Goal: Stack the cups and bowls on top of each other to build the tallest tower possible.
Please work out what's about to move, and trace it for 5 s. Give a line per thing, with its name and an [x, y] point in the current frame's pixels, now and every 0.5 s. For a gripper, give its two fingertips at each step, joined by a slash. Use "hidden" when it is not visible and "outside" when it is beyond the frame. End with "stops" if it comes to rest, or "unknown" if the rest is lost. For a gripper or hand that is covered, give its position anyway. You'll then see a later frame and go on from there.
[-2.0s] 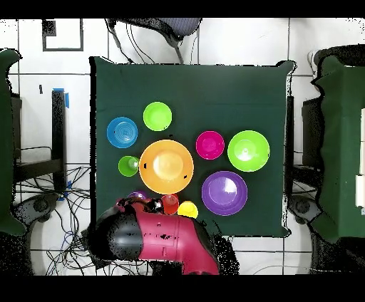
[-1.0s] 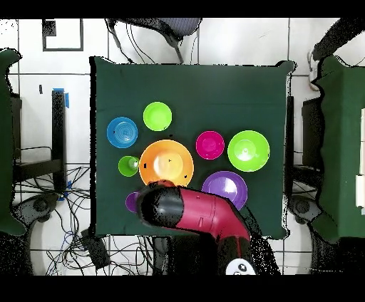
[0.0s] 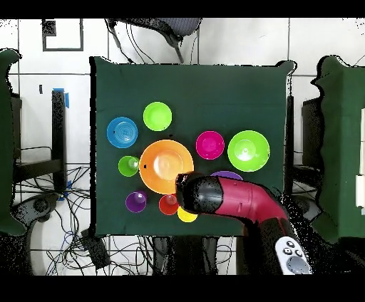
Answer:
robot gripper: [186, 187]/[196, 178] [199, 187]/[207, 176] [204, 186]/[210, 175] [206, 184]/[210, 172] [205, 183]/[207, 170] [202, 183]/[204, 170] [200, 184]/[202, 171] [200, 184]/[201, 171] [199, 184]/[201, 171] [198, 184]/[200, 171] [195, 184]/[197, 171]

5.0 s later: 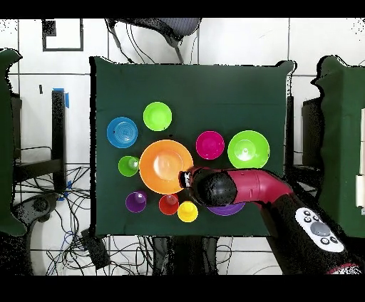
robot gripper: [195, 184]/[197, 171] [187, 184]/[190, 171] [185, 184]/[188, 171] [180, 185]/[185, 172] [175, 188]/[181, 176] [174, 191]/[181, 180] [172, 196]/[181, 187] [171, 203]/[181, 194] [172, 208]/[183, 199] [173, 210]/[185, 202] [174, 213]/[186, 205]

